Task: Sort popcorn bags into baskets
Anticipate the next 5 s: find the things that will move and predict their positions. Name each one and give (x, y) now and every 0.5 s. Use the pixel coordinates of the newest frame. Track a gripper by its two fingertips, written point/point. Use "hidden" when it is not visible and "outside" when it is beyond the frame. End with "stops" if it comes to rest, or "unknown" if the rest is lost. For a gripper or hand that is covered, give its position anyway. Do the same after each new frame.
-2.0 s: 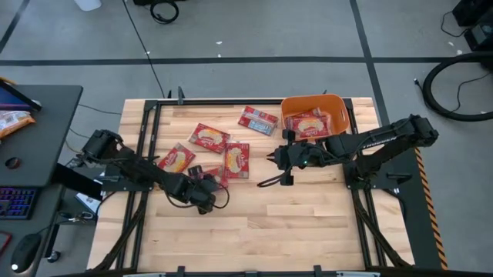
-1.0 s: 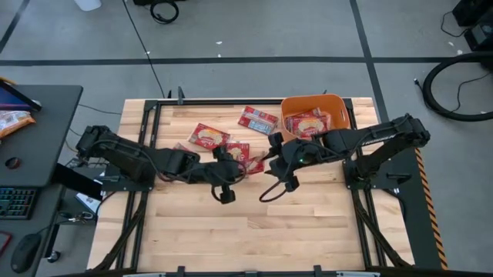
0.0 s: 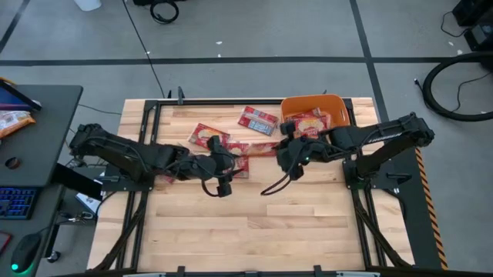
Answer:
red popcorn bag: (262, 149) (282, 139) (302, 129) (311, 125) stops
robot's left gripper: (241, 156)/(244, 168) (228, 144)/(233, 154) (231, 151)/(234, 160) (231, 161)/(233, 170) (228, 168)/(230, 178) (212, 166)/(215, 176) (200, 168)/(204, 176) (186, 163)/(194, 168) (179, 165)/(186, 173) (177, 167)/(181, 174) (179, 171)/(180, 171)
robot's right gripper: (272, 151)/(271, 149) (307, 123)/(308, 122) (321, 116)/(322, 115) (319, 119)/(321, 118) (293, 130)/(299, 127) (289, 120)/(294, 117) (276, 122)/(279, 116) (265, 140)/(268, 133) stops

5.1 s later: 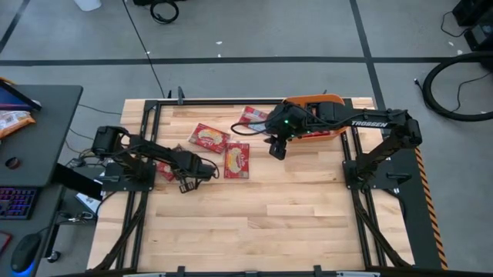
red popcorn bag: (174, 162) (186, 164) (210, 153) (235, 142) (248, 140) (256, 134) (264, 128) (267, 128) (269, 129) (271, 130) (292, 106)
robot's left gripper: (180, 171)/(180, 172) (194, 171)/(194, 172) (214, 162)/(214, 163) (230, 149)/(230, 150) (246, 150)/(247, 151) (256, 141)/(256, 142) (261, 137)/(261, 138) (262, 132)/(262, 133) (261, 131)/(261, 133) (254, 123)/(255, 133) (234, 123)/(237, 132)
robot's right gripper: (264, 142)/(266, 134) (272, 151)/(273, 143) (268, 144)/(269, 134) (268, 137)/(270, 123) (288, 132)/(290, 118) (291, 136)/(292, 122) (282, 130)/(279, 116) (276, 123)/(273, 114) (275, 120)/(275, 119) (283, 125)/(283, 124) (308, 97)/(309, 96)

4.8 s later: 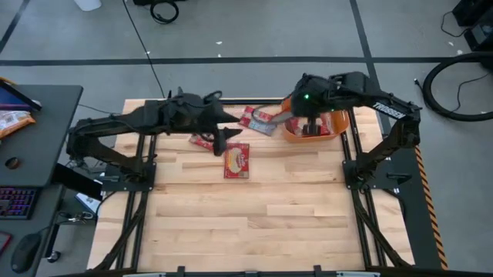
red popcorn bag: (284, 115) (304, 93) (324, 105) (319, 119) (313, 122) (312, 122) (313, 122) (313, 122) (313, 122) hidden hidden
red popcorn bag: (210, 138) (210, 138) (210, 138) (210, 138) (210, 138) (210, 138) (210, 138) (210, 138) (212, 137) (217, 138) (235, 138)
robot's left gripper: (240, 122)/(243, 132) (233, 131)/(235, 138) (220, 153)/(223, 162) (217, 155)/(220, 163) (214, 145)/(216, 155) (215, 141)/(217, 150) (204, 144)/(203, 152) (206, 142)/(203, 150) (205, 141)/(203, 147) (209, 144)/(209, 144) (231, 140)/(231, 140)
robot's right gripper: (298, 111)/(298, 110) (314, 91)/(315, 91) (328, 99)/(329, 98) (322, 124)/(324, 122) (296, 122)/(304, 119) (298, 113)/(306, 106) (282, 127)/(287, 118) (272, 145)/(275, 133) (269, 152)/(272, 141) (268, 153)/(271, 141) (266, 145)/(264, 131)

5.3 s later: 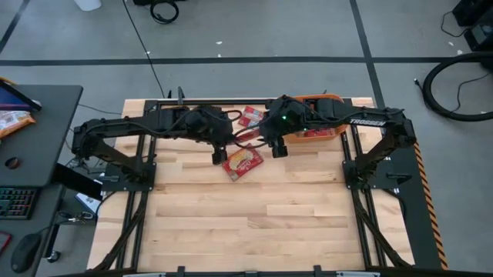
red popcorn bag: (244, 136) (261, 134) (293, 119) (306, 114) (307, 113) (307, 113) (307, 113) (307, 112) (307, 112) (307, 112) hidden
robot's left gripper: (238, 139)/(238, 139) (238, 141)/(238, 146) (236, 144)/(239, 151) (235, 141)/(239, 148) (231, 144)/(235, 151) (238, 154)/(240, 161) (246, 160)/(249, 167) (245, 157)/(251, 168) (240, 161)/(244, 170) (236, 165)/(236, 166) (238, 167)/(238, 167)
robot's right gripper: (258, 141)/(256, 128) (267, 151)/(267, 150) (305, 121)/(306, 120) (321, 107)/(322, 106) (298, 124)/(304, 119) (285, 115)/(295, 106) (268, 120)/(276, 109) (268, 130)/(276, 118) (267, 134)/(275, 122) (268, 138)/(275, 126) (273, 139)/(277, 125)

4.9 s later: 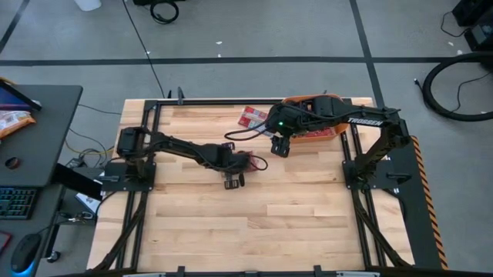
red popcorn bag: (242, 163) (237, 171) (239, 172) (239, 170) (239, 171) (239, 171) (239, 173) (243, 171) (244, 169) (246, 166) (246, 165)
robot's left gripper: (237, 167)/(237, 167) (239, 165)/(239, 165) (237, 174)/(238, 180) (221, 178)/(220, 190) (223, 174)/(217, 182) (229, 175)/(222, 182) (226, 183)/(225, 183) (232, 179)/(232, 179) (233, 165)/(233, 165) (236, 163)/(236, 163) (240, 161)/(240, 161)
robot's right gripper: (271, 140)/(276, 126) (274, 143)/(277, 128) (276, 152)/(278, 138) (278, 143)/(283, 129) (278, 150)/(282, 136) (277, 150)/(281, 136) (276, 151)/(280, 137) (268, 163)/(266, 148) (258, 170)/(256, 157) (249, 171)/(249, 159) (246, 170)/(246, 163)

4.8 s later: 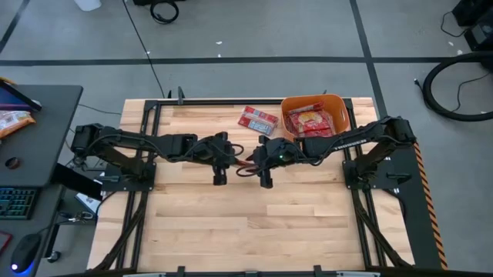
red popcorn bag: (246, 165) (248, 163) (263, 148) (287, 127) (296, 126) (306, 126) (308, 124) stops
robot's left gripper: (239, 161)/(239, 162) (240, 160)/(240, 162) (236, 148)/(237, 153) (233, 148)/(234, 153) (232, 144)/(234, 149) (232, 142)/(233, 146) (232, 134)/(234, 139) (232, 146)/(233, 150) (218, 168)/(218, 170) (217, 170)/(218, 172) (215, 155)/(216, 156)
robot's right gripper: (246, 171)/(246, 161) (248, 169)/(247, 167) (259, 149)/(259, 147) (297, 117)/(297, 115) (307, 116)/(307, 115) (306, 125)/(307, 120) (304, 121)/(308, 113) (277, 126)/(280, 119) (262, 146)/(265, 139) (245, 131)/(247, 123) (254, 117)/(256, 110)

